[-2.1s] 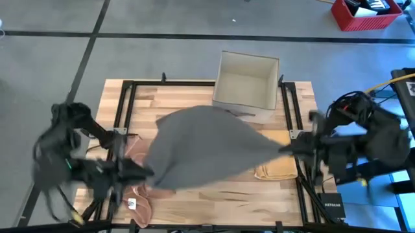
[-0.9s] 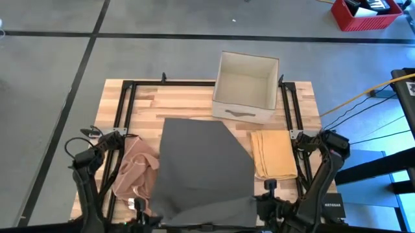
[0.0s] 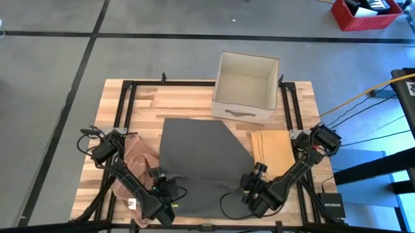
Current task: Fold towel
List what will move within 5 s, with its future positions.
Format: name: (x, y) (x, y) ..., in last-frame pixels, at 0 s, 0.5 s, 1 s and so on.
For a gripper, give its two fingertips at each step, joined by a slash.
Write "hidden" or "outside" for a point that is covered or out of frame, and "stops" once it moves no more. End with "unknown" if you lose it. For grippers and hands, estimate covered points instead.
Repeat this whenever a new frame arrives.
robot's left gripper: (166, 177)/(166, 179) (178, 162)/(180, 170) (194, 150)/(197, 157) (195, 141)/(198, 148) (196, 139)/(199, 146) (195, 141)/(198, 148) (195, 142)/(198, 149) (195, 142)/(198, 149) (195, 142)/(198, 149) (198, 146)/(200, 153) (183, 154)/(185, 161)
robot's right gripper: (243, 179)/(244, 176) (238, 162)/(242, 153) (233, 149)/(238, 142) (214, 164)/(217, 156) (213, 179)/(212, 170) (225, 157)/(226, 148) (220, 156)/(221, 151) (230, 137)/(230, 136) (240, 125)/(241, 124) (245, 135)/(247, 128) (231, 154)/(233, 145)

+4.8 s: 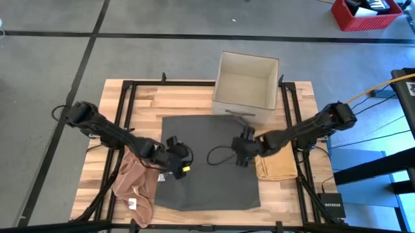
grey towel: (207, 163) (206, 168) (203, 173) (203, 173) (203, 173) (203, 173) (203, 173) (203, 173) (203, 173) (203, 172) (203, 167)
robot's left gripper: (189, 153)/(191, 161) (178, 161)/(180, 168) (176, 164)/(177, 172) (164, 174)/(165, 181) (161, 176)/(163, 183) (160, 176)/(162, 184) (158, 175)/(159, 182) (159, 178)/(161, 186) (165, 175)/(166, 180) (159, 177)/(159, 177) (159, 157)/(159, 157)
robot's right gripper: (234, 150)/(236, 141) (229, 164)/(231, 156) (236, 170)/(236, 161) (243, 183)/(243, 174) (247, 186)/(247, 177) (250, 185)/(251, 177) (252, 181)/(252, 179) (252, 180)/(252, 180) (252, 180)/(252, 180) (251, 178)/(251, 178) (257, 164)/(257, 164)

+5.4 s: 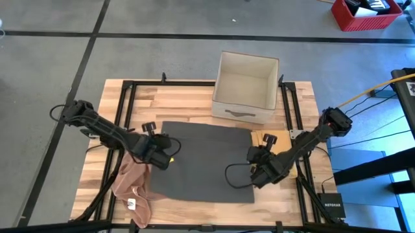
robot's left gripper: (161, 139)/(161, 139) (164, 134)/(164, 134) (164, 131)/(164, 131) (163, 127)/(163, 127) (162, 121)/(164, 124) (163, 125)/(165, 131) (170, 135)/(172, 141) (162, 151)/(164, 157) (168, 137)/(171, 143) (163, 129)/(166, 135) (163, 129)/(166, 135)
robot's right gripper: (256, 147)/(256, 147) (256, 138)/(256, 138) (257, 134)/(257, 134) (255, 130)/(255, 130) (254, 127)/(256, 125) (252, 132)/(256, 124) (240, 147)/(243, 138) (241, 162)/(241, 153) (248, 151)/(249, 141) (246, 144)/(250, 137) (245, 144)/(248, 140)

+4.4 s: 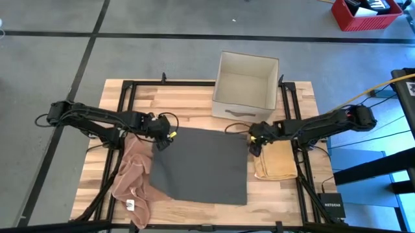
grey towel: (200, 166) (200, 166) (200, 165) (200, 165) (201, 163) (201, 160) (202, 157) (202, 155) stops
robot's left gripper: (163, 130)/(167, 136) (163, 129)/(166, 135) (162, 130)/(165, 135) (158, 131)/(161, 134) (161, 132)/(161, 133) (160, 127)/(160, 127) (158, 120)/(159, 120) (158, 119)/(159, 119) (157, 117)/(160, 120) (173, 140)/(174, 145) (165, 156)/(167, 161)
robot's right gripper: (247, 146)/(251, 138) (245, 144)/(249, 140) (246, 142)/(246, 142) (246, 141)/(246, 141) (246, 140)/(246, 140) (248, 136)/(248, 135) (250, 129)/(250, 129) (250, 126)/(250, 126) (248, 126)/(250, 123) (234, 148)/(235, 141) (241, 162)/(241, 154)

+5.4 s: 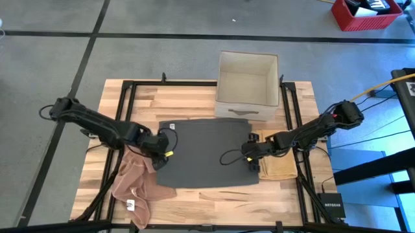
grey towel: (205, 153) (205, 153) (205, 152) (206, 150) (206, 150) (206, 150) (206, 150) (206, 150) (205, 150) (204, 158) (201, 168)
pink towel: (137, 181) (137, 181) (141, 158) (146, 136) (148, 122) (148, 117) (148, 114) stops
robot's left gripper: (161, 154)/(163, 160) (139, 174)/(142, 179) (143, 131)/(148, 136) (146, 104)/(151, 107) (146, 85)/(152, 89) (150, 131)/(155, 135) (143, 108)/(148, 111) (158, 98)/(163, 101) (167, 147)/(169, 151) (159, 172)/(162, 175) (150, 193)/(153, 196)
robot's right gripper: (243, 159)/(243, 152) (235, 152)/(237, 144) (237, 158)/(238, 151) (244, 164)/(245, 156) (244, 165)/(244, 157) (242, 163)/(243, 156) (241, 163)/(242, 155) (241, 162)/(241, 155) (240, 163)/(240, 155) (242, 170)/(241, 163) (248, 183)/(246, 175)

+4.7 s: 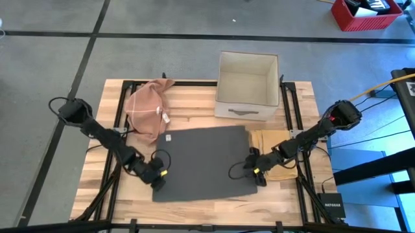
grey towel: (204, 164) (199, 170) (196, 173) stops
pink towel: (147, 111) (147, 111) (147, 110) (148, 110) (148, 109) (149, 107) (153, 105) (155, 107) (156, 106) (157, 98) (159, 99)
robot's left gripper: (158, 184)/(161, 187) (156, 188)/(159, 192) (137, 159)/(140, 164) (145, 128)/(150, 132) (160, 118)/(164, 122) (154, 125)/(158, 128) (162, 101)/(167, 104) (162, 131)/(165, 136) (159, 129)/(162, 134) (162, 112)/(166, 116) (161, 112)/(165, 117)
robot's right gripper: (245, 176)/(244, 168) (244, 183)/(241, 175) (235, 172)/(234, 164) (230, 175)/(230, 167) (230, 175)/(229, 167) (229, 173)/(229, 165) (229, 172)/(229, 164) (235, 156)/(235, 148) (230, 146)/(231, 139) stops

